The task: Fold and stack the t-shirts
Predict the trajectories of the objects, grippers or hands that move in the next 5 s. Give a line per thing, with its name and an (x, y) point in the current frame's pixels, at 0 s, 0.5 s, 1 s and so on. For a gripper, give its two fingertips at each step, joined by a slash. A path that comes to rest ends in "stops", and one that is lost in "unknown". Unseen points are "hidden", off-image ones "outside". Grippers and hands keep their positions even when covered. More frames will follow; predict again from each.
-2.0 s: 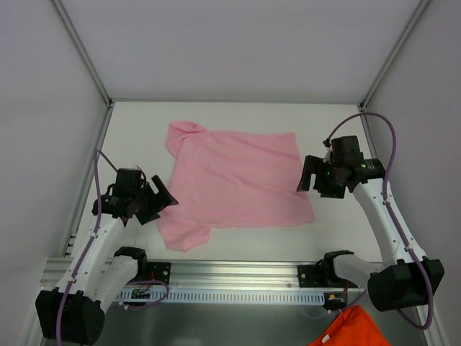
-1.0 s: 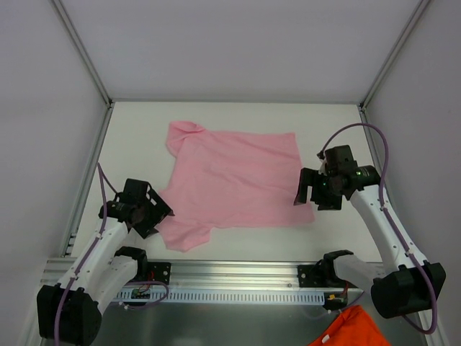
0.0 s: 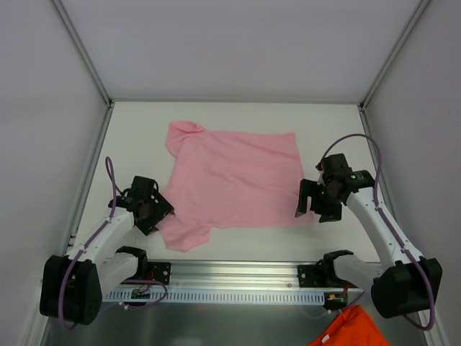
robot's left gripper: (156, 228)/(171, 213) (155, 227)/(170, 213) (152, 225)/(167, 209) (149, 223)/(165, 208) (149, 224)/(165, 209) (150, 222)/(166, 207) (151, 214)/(167, 200) (171, 210)/(187, 197) (174, 222)/(190, 209) (161, 230)/(179, 215) (162, 228)/(180, 213)
robot's right gripper: (297, 215)/(319, 220) (299, 213)/(321, 217) (297, 218)/(318, 221) (293, 218)/(310, 221) (299, 215)/(299, 215) (291, 210)/(311, 212) (295, 173)/(316, 174) (292, 180)/(293, 180) (290, 175)/(291, 175) stops

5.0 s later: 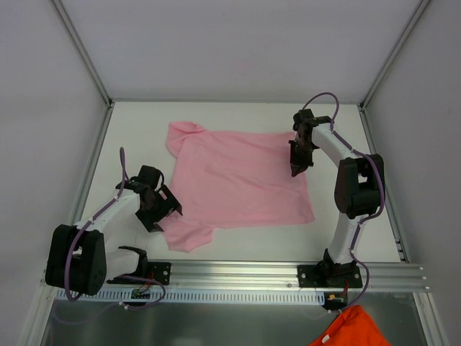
pink t-shirt: (233, 182) (233, 182) (233, 182) (234, 182) (237, 180) (240, 179) (241, 178) (241, 178) (239, 179) (232, 183) (229, 185)
robot's left gripper: (162, 229)/(180, 214) (161, 230)/(180, 215) (158, 229)/(177, 214) (157, 220)/(176, 204) (157, 215)/(176, 199) (155, 217)/(174, 201) (183, 203)/(199, 188) (196, 210)/(212, 197) (185, 215)/(203, 202) (175, 217)/(193, 204) (170, 217)/(188, 203)
robot's right gripper: (293, 175)/(294, 175) (295, 175)/(296, 175) (302, 163)/(303, 163) (299, 165)/(299, 165) (299, 163)/(299, 163) (303, 154)/(303, 154) (303, 147)/(303, 147) (299, 146)/(299, 146) (298, 152)/(298, 152) (294, 165)/(294, 165) (293, 178)/(293, 178)

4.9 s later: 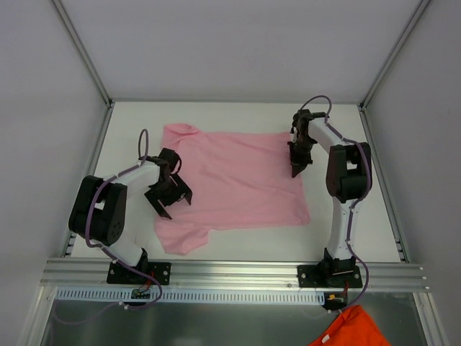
robot's left gripper: (170, 217)/(188, 204) (163, 217)/(181, 203) (164, 217)/(179, 206) (161, 200)/(178, 188) (182, 206)/(183, 205) (185, 208)/(185, 208) (183, 209)/(184, 209) (181, 211)/(182, 211) (182, 209)/(182, 208) (180, 207)/(180, 206) (173, 208)/(174, 207)
robot's right gripper: (293, 176)/(293, 176) (294, 173)/(294, 173) (295, 171)/(295, 171) (295, 170)/(295, 170) (295, 167)/(295, 167) (293, 174)/(293, 174) (299, 168)/(299, 168) (299, 162)/(299, 162) (288, 176)/(288, 176) (286, 186)/(286, 186) (284, 180)/(284, 180)

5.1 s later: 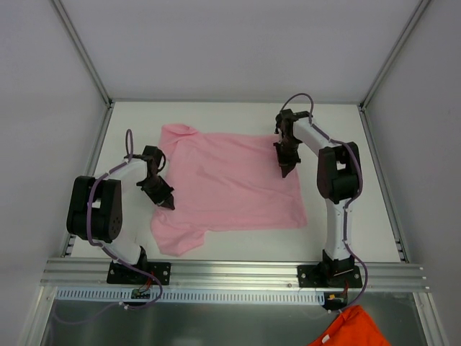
robot's right gripper: (284, 176)/(284, 176) (283, 172)/(283, 172) (283, 176)/(283, 176) (293, 168)/(293, 168) (298, 159)/(298, 159) (293, 181)/(293, 181) (290, 196)/(290, 196) (290, 194)/(290, 194) (300, 181)/(300, 181) (301, 175)/(301, 175) (289, 183)/(289, 183)

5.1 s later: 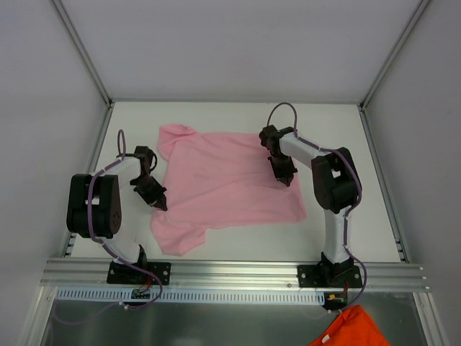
robot's left gripper: (165, 209)/(165, 209) (162, 210)/(163, 209) (162, 211)/(162, 210) (162, 210)/(162, 209) (163, 209)/(164, 209) (163, 209)/(164, 209) (163, 208)/(163, 208) (158, 193)/(172, 181) (149, 201)/(168, 185) (150, 219)/(169, 201) (153, 230)/(170, 211)
robot's right gripper: (289, 184)/(289, 184) (293, 183)/(293, 183) (305, 167)/(305, 167) (301, 175)/(301, 175) (295, 200)/(295, 200) (303, 209)/(303, 209) (300, 203)/(300, 203) (293, 184)/(318, 177) (286, 199)/(303, 196) (283, 206)/(297, 203) (283, 210)/(297, 207)

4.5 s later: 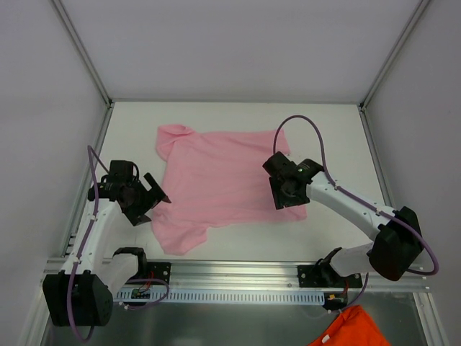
robot's left gripper: (150, 219)/(169, 201) (153, 230)/(170, 211) (151, 233)/(168, 214) (149, 235)/(165, 217) (152, 233)/(159, 225) (152, 233)/(163, 220) (152, 233)/(163, 220) (152, 233)/(163, 220) (151, 231)/(163, 219) stops
robot's right gripper: (283, 206)/(297, 203) (283, 210)/(297, 207) (286, 212)/(302, 209) (290, 214)/(306, 212) (292, 215)/(307, 213) (296, 222)/(311, 218) (291, 224)/(305, 220) (296, 213)/(309, 216) (297, 218)/(310, 222) (298, 222)/(306, 224) (300, 219)/(300, 219)

